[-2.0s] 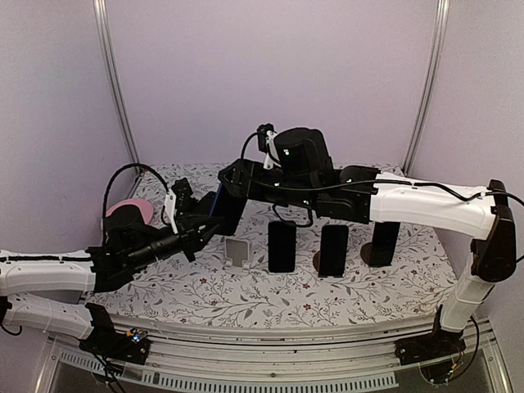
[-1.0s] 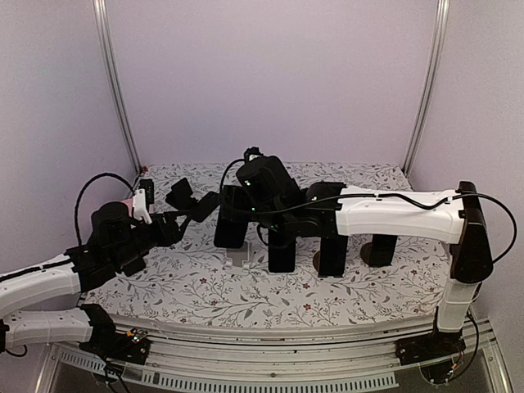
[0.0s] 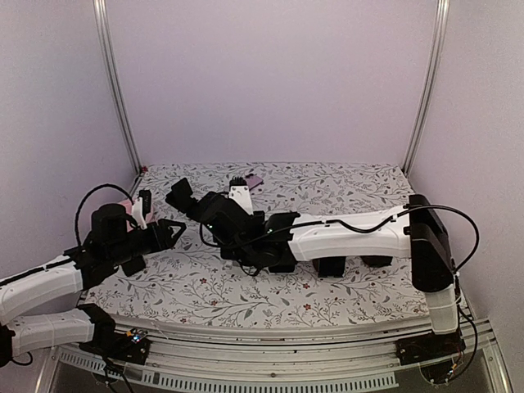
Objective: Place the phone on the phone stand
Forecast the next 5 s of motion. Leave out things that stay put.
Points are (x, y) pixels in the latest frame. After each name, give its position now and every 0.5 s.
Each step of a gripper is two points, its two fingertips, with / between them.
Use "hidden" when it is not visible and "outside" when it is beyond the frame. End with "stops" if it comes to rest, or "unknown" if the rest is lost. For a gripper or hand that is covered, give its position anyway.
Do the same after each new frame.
robot's left gripper: (173, 229)/(185, 226) (175, 230)/(186, 227) (175, 232)/(186, 228) (176, 232)/(186, 229) (176, 231)/(186, 228) (177, 232)/(187, 229) (178, 233)/(188, 230) (181, 235)/(191, 232) (190, 248)/(198, 246) (199, 254)/(206, 253) (197, 241)/(204, 238)
robot's right gripper: (220, 218)/(248, 217) (223, 223)/(251, 223) (227, 228)/(255, 230) (226, 228)/(253, 230) (225, 229)/(252, 230) (224, 230)/(251, 230) (221, 230)/(254, 230) (218, 226)/(255, 228) (220, 210)/(260, 213) (224, 192)/(266, 197) (233, 192)/(273, 196)

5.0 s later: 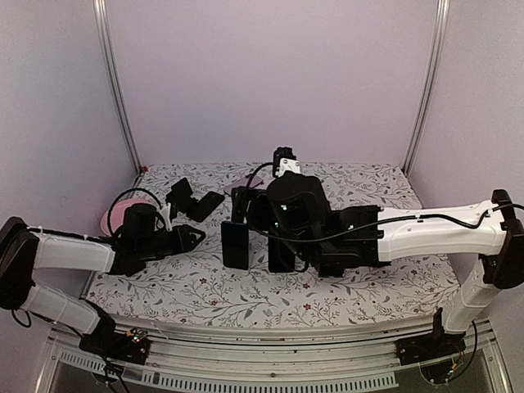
robot's left gripper: (196, 237)/(204, 235) (200, 236)/(204, 235) (214, 260)/(214, 260) (224, 269)/(224, 269) (226, 270)/(226, 270) (229, 273)/(229, 273) (220, 262)/(220, 262) (197, 240)/(197, 240) (196, 228)/(196, 228) (184, 222)/(190, 219) (163, 184)/(186, 174)
robot's right gripper: (234, 191)/(275, 196) (254, 182)/(293, 189) (257, 180)/(296, 187) (260, 184)/(298, 191) (260, 186)/(299, 193) (261, 186)/(299, 193) (263, 188)/(301, 195) (275, 186)/(312, 194) (293, 190)/(328, 197) (291, 201)/(326, 207) (290, 211)/(324, 215)

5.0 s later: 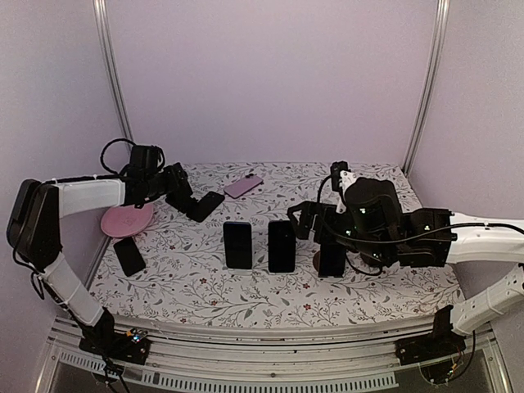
black phone stand: (182, 196) (182, 196) (182, 196) (174, 200) (170, 207) (180, 235) (186, 251) (187, 254) (189, 255) stops
robot's left gripper: (163, 185)/(185, 175) (172, 174)/(195, 167) (168, 184)/(192, 178) (166, 190)/(183, 185) (162, 188)/(174, 185) (178, 213)/(190, 212) (180, 227)/(202, 228) (169, 236)/(197, 231) (167, 247)/(197, 236) (171, 248)/(201, 239) (175, 245)/(196, 241)
robot's right gripper: (289, 211)/(324, 214) (295, 209)/(328, 214) (298, 212)/(329, 217) (285, 212)/(319, 213) (286, 219)/(319, 220) (287, 225)/(320, 227) stops

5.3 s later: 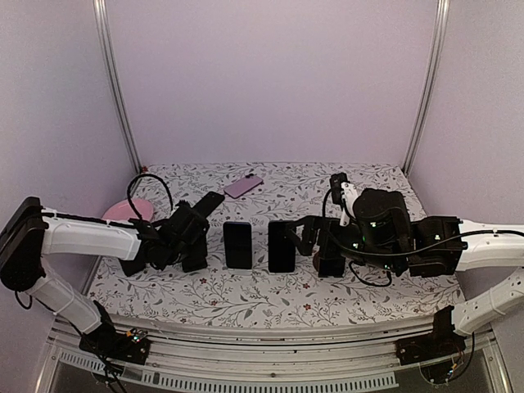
robot's left gripper: (180, 242)/(202, 241) (193, 236)/(213, 241) (189, 241)/(209, 247) (185, 237)/(213, 244) (181, 208)/(209, 211) (201, 175)/(226, 179) (222, 182)/(243, 188) (225, 185)/(244, 191) (225, 186)/(244, 192) (229, 187)/(243, 192) (223, 193)/(237, 198)
robot's right gripper: (287, 228)/(320, 229) (287, 228)/(320, 229) (288, 228)/(321, 230) (288, 228)/(321, 230) (287, 229)/(321, 230) (286, 226)/(321, 226) (288, 218)/(323, 217) (283, 210)/(320, 208) (276, 212)/(314, 209) stops

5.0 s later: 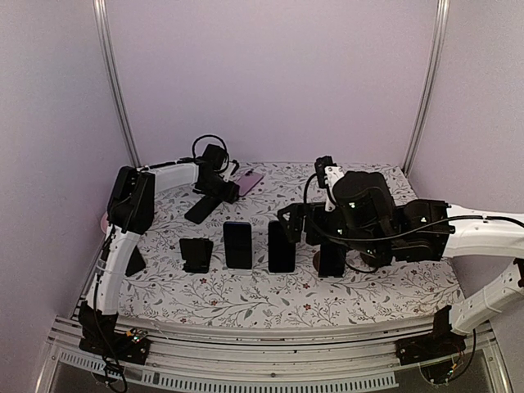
pink phone: (246, 183) (246, 183) (246, 183) (245, 184) (234, 190) (219, 199) (210, 202) (212, 200) (212, 205) (206, 215) (201, 222)
black phone: (204, 208) (204, 208) (204, 208) (204, 208) (195, 214) (182, 223) (174, 228) stops
robot's left gripper: (223, 193)/(238, 199) (229, 178)/(249, 185) (231, 185)/(250, 192) (232, 186)/(248, 192) (221, 195)/(238, 200) (201, 205)/(218, 209) (194, 209)/(212, 212) (197, 201)/(214, 203) (194, 211)/(212, 213) (175, 223)/(191, 225) (175, 214)/(197, 216)
robot's right gripper: (279, 213)/(316, 210) (279, 213)/(317, 210) (280, 213)/(317, 210) (280, 213)/(317, 210) (281, 214)/(318, 211) (277, 215)/(313, 212) (274, 214)/(309, 212) (264, 213)/(299, 211) (258, 209)/(293, 206) (253, 211)/(288, 208) (250, 215)/(284, 212)

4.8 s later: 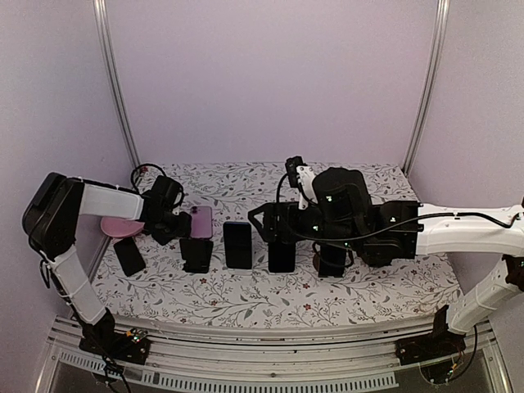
robot's left gripper: (171, 228)/(189, 230) (186, 205)/(211, 207) (189, 217)/(214, 221) (192, 216)/(212, 219) (189, 212)/(208, 215) (180, 215)/(198, 218) (189, 214)/(212, 220) (193, 213)/(215, 220) (192, 213)/(210, 218) (181, 217)/(196, 220) (193, 207)/(217, 214)

